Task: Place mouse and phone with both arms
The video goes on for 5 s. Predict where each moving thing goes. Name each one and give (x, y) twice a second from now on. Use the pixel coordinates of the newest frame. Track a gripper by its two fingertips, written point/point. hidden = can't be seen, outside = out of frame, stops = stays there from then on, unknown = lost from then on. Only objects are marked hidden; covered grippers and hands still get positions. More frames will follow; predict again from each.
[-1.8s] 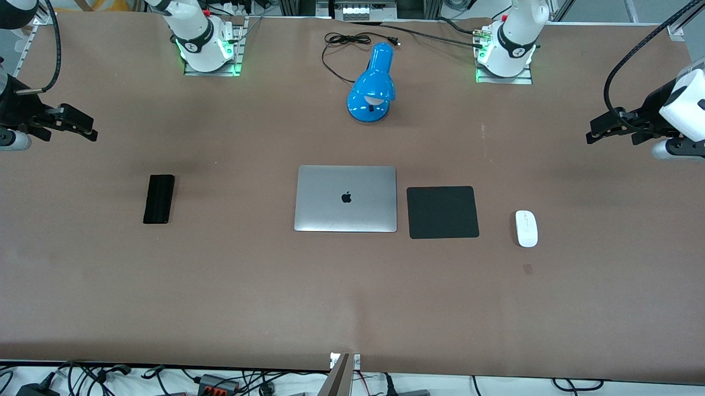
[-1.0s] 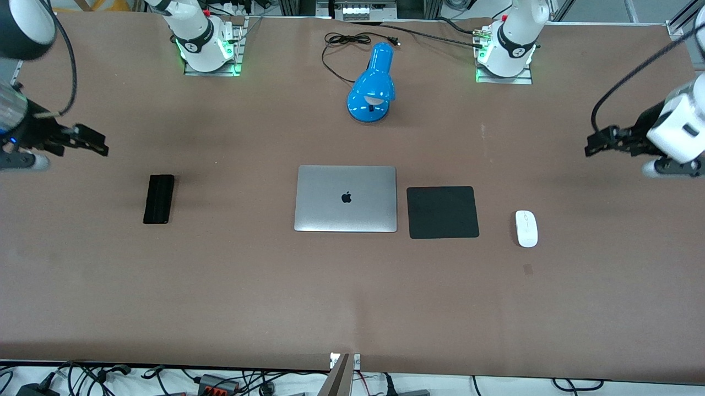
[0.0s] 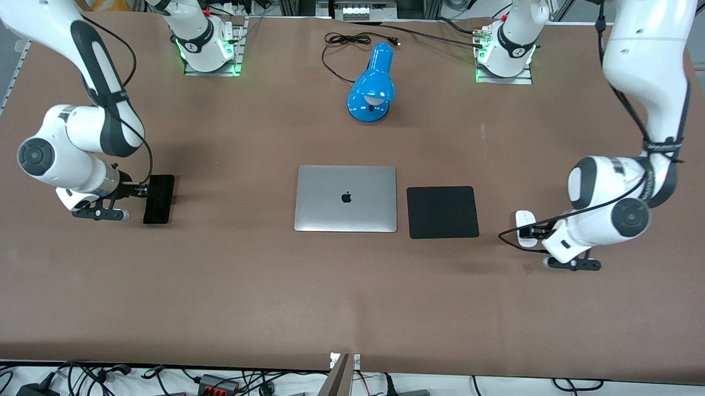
black phone: (159, 199) (159, 199) (159, 199) (159, 199) (159, 199) (159, 199) (165, 200) (224, 198) (252, 197) (270, 196) (270, 197)
white computer mouse: (527, 228) (527, 228) (527, 228) (527, 228) (526, 227) (519, 223) (515, 221) (486, 213) (460, 209) (438, 206) (434, 206)
robot's left gripper: (522, 235)/(553, 237) (509, 235)/(538, 237) (511, 234)/(540, 236) (515, 234)/(537, 235) (516, 233)/(534, 235) (508, 228)/(528, 230) (504, 226)/(523, 229) (478, 219)/(497, 222) (431, 209)/(449, 211) (426, 209)/(445, 211) (423, 208)/(442, 210)
robot's right gripper: (129, 194)/(158, 197) (137, 195)/(165, 197) (143, 196)/(171, 198) (145, 196)/(172, 198) (144, 196)/(172, 197) (147, 196)/(171, 197) (151, 198)/(175, 198) (211, 197)/(234, 196) (250, 192)/(273, 195) (258, 191)/(280, 193) (257, 193)/(280, 194)

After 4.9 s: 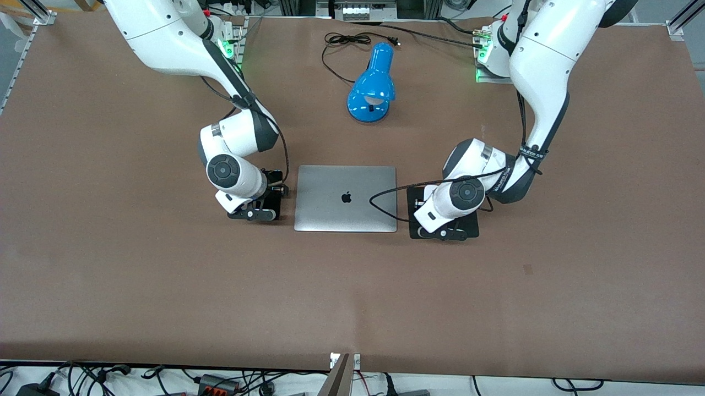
robot's left gripper: (422, 208)/(441, 210) (426, 212)/(455, 213) (486, 215)/(520, 211) (574, 171)/(614, 160) (565, 151)/(606, 142) (552, 146)/(593, 139) (565, 143)/(606, 139) (563, 140)/(604, 135) (563, 139)/(605, 134) (562, 134)/(604, 134) (567, 130)/(609, 130)
robot's right gripper: (257, 192)/(280, 193) (239, 202)/(269, 204) (167, 193)/(205, 197) (76, 199)/(116, 204) (29, 193)/(73, 194) (35, 183)/(80, 183) (50, 162)/(92, 162) (49, 151)/(91, 151) (48, 151)/(90, 151) (48, 150)/(91, 150) (45, 145)/(88, 145)

